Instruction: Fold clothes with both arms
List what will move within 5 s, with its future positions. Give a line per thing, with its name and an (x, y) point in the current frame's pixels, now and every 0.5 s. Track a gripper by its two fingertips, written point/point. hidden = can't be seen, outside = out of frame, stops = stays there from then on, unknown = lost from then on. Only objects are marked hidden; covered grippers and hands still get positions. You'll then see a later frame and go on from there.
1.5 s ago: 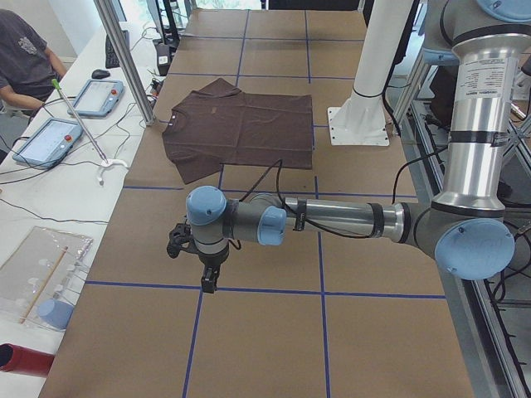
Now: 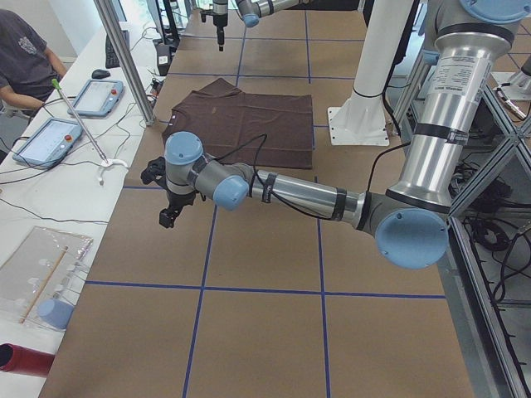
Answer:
robot's left gripper: (170, 225)/(189, 205) (172, 218)/(189, 200) (169, 211)/(186, 193) (168, 208)/(185, 189) (169, 208)/(185, 189) (168, 208)/(184, 189) (168, 207)/(184, 188) (166, 208)/(182, 188) (164, 207)/(180, 188) (163, 206)/(179, 186) (168, 193)/(180, 173)
robot's right gripper: (222, 53)/(220, 46) (215, 71)/(215, 64) (218, 82)/(218, 74) (220, 84)/(220, 76) (220, 85)/(220, 79) (220, 85)/(220, 81) (218, 84)/(218, 84) (209, 85)/(209, 85) (210, 98)/(210, 98) (211, 102)/(211, 102) (213, 95)/(213, 90)

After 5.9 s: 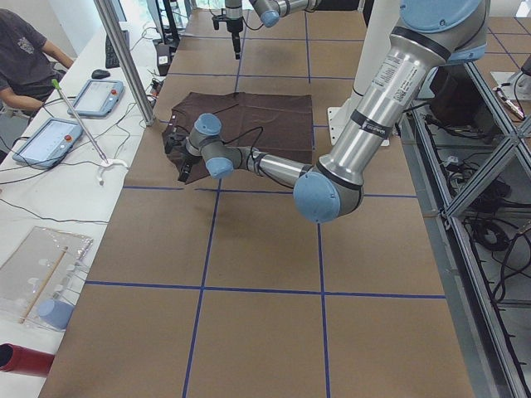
robot's left gripper: (180, 180)/(186, 162) (181, 183)/(185, 166) (182, 185)/(186, 169) (184, 185)/(188, 171) (185, 187)/(188, 172) (185, 186)/(188, 174) (185, 183)/(186, 179) (187, 175)/(187, 175) (195, 149)/(195, 149) (200, 136)/(200, 135) (198, 133)/(198, 133)

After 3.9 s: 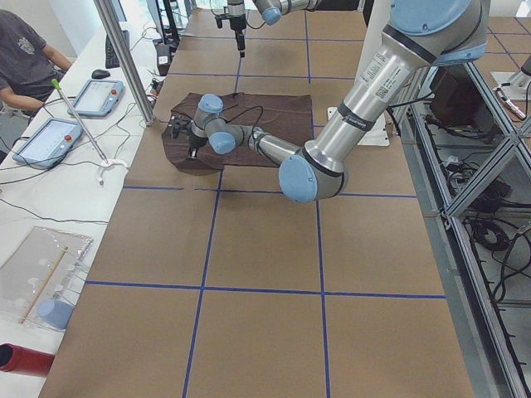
robot's left gripper: (191, 157)/(191, 157) (200, 136)/(200, 136) (199, 134)/(199, 134) (198, 134)/(198, 128) (207, 137)/(206, 121) (222, 137)/(224, 121) (237, 125)/(240, 108) (240, 120)/(243, 103) stops
robot's right gripper: (243, 58)/(241, 52) (243, 58)/(241, 52) (243, 58)/(241, 52) (244, 58)/(241, 52) (244, 57)/(242, 50) (263, 68)/(263, 60) (285, 87)/(286, 79) (301, 98)/(303, 90) (308, 103)/(310, 94) stops

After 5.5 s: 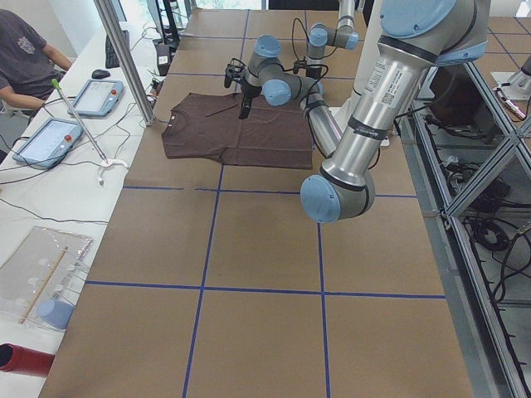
robot's left gripper: (241, 118)/(244, 101) (241, 118)/(244, 101) (241, 117)/(244, 100) (242, 116)/(245, 98) (242, 115)/(245, 97) (242, 115)/(245, 97) (242, 115)/(245, 97) (250, 119)/(251, 101) (285, 139)/(278, 123) (304, 162)/(295, 148) (311, 171)/(302, 157)
robot's right gripper: (310, 102)/(311, 98) (310, 99)/(310, 99) (308, 99)/(308, 97) (307, 99)/(308, 94) (307, 99)/(308, 95) (307, 100)/(308, 96) (307, 98)/(307, 97) (302, 92)/(303, 92) (300, 87)/(300, 87) (299, 84)/(299, 83) (298, 83)/(298, 83)

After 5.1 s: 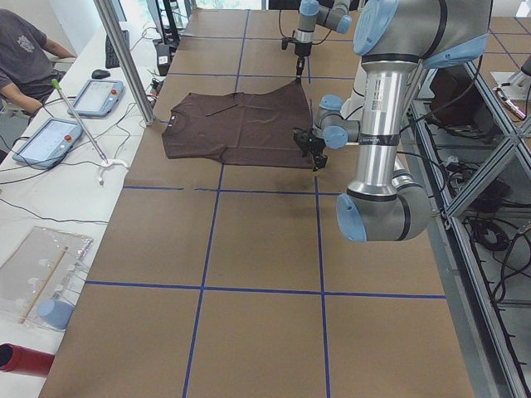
dark brown T-shirt: (241, 128) (241, 128) (241, 128) (241, 128) (241, 128) (248, 126) (257, 124) (260, 124) (251, 125) (240, 127) (232, 128)
robot's left gripper: (313, 171)/(303, 157) (314, 170)/(306, 158) (313, 169)/(306, 160) (311, 168)/(307, 162) (309, 164)/(309, 164) (310, 158)/(309, 158) (325, 144)/(325, 144) (329, 135)/(329, 135) (297, 129)/(297, 129) (255, 132)/(254, 132) (224, 143)/(224, 143)
robot's right gripper: (298, 83)/(298, 83) (298, 83)/(298, 83) (298, 83)/(298, 83) (298, 83)/(298, 82) (298, 83)/(298, 82) (300, 81)/(300, 80) (314, 76)/(314, 75) (317, 71)/(317, 71) (288, 69)/(288, 69) (255, 71)/(255, 71) (228, 75)/(228, 75)

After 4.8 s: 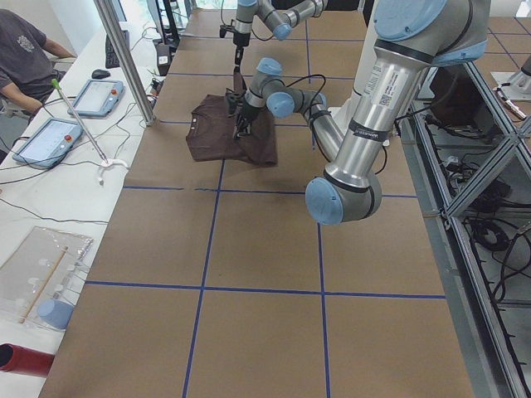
dark brown T-shirt: (233, 128) (229, 128) (226, 129) (223, 129) stops
robot's left gripper: (235, 140)/(235, 140) (206, 149)/(206, 149) (192, 151)/(192, 151) (189, 152)/(189, 152) (188, 149)/(188, 149) (188, 144)/(188, 144) (190, 148)/(187, 134) (193, 142)/(189, 126) (193, 140)/(190, 124) stops
robot's right gripper: (236, 72)/(237, 72) (216, 81)/(216, 81) (206, 81)/(207, 80) (202, 76)/(203, 76) (203, 78)/(203, 78) (205, 82)/(205, 82) (209, 85)/(212, 78) (240, 90)/(242, 82) (247, 95)/(248, 89) stops

